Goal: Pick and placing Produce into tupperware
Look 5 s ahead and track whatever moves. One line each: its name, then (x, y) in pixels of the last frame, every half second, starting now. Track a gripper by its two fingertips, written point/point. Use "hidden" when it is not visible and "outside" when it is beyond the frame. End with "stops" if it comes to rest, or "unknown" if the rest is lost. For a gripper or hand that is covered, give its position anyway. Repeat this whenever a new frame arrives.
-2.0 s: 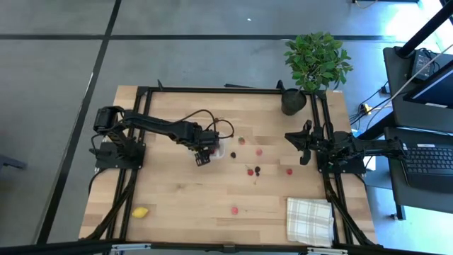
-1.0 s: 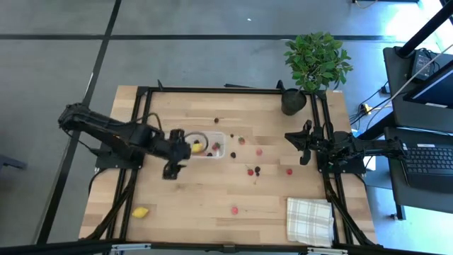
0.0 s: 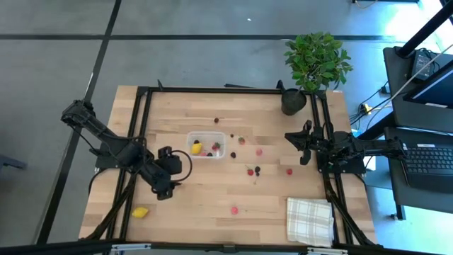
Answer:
robot's left gripper: (181, 170)/(181, 183) (170, 185)/(167, 199) (156, 198)/(155, 212) (146, 204)/(147, 218) (142, 205)/(144, 219) stops

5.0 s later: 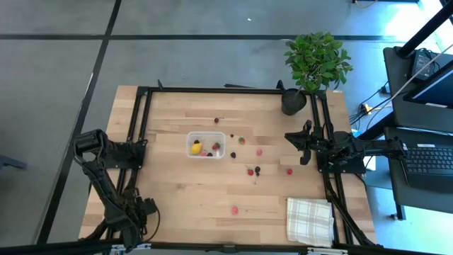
robot's left gripper: (141, 206)/(143, 215) (141, 205)/(143, 215) (141, 205)/(143, 215) (142, 205)/(144, 215) (153, 200)/(155, 210) (181, 184)/(183, 194) (194, 147)/(198, 156) (207, 138)/(210, 147) (209, 139)/(213, 147) (209, 143)/(212, 152) (209, 143)/(212, 152)

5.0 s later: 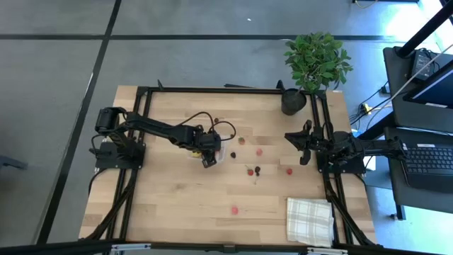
robot's left gripper: (209, 143)/(212, 152) (209, 143)/(213, 151) (209, 143)/(213, 151) (211, 142)/(214, 151) (211, 142)/(215, 151) (211, 141)/(215, 151) (211, 141)/(215, 151) (213, 139)/(218, 149) (216, 134)/(220, 145) (223, 118)/(225, 130) (220, 103)/(224, 114)

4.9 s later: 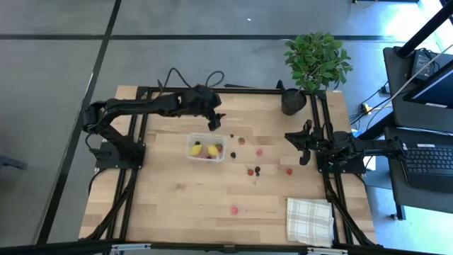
robot's left gripper: (221, 104)/(225, 115) (219, 108)/(222, 118) (218, 116)/(220, 125) (216, 116)/(219, 126) (216, 116)/(219, 126) (216, 117)/(219, 126) (217, 117)/(219, 127) (217, 117)/(220, 127) (218, 117)/(220, 127) (219, 113)/(219, 124) (221, 114)/(217, 124)

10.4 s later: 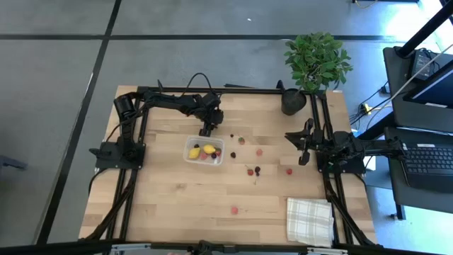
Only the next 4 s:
robot's left gripper: (218, 122)/(217, 127) (218, 123)/(217, 127) (218, 121)/(217, 125) (220, 110)/(219, 114) (220, 124)/(219, 128) (209, 149)/(208, 153) stops

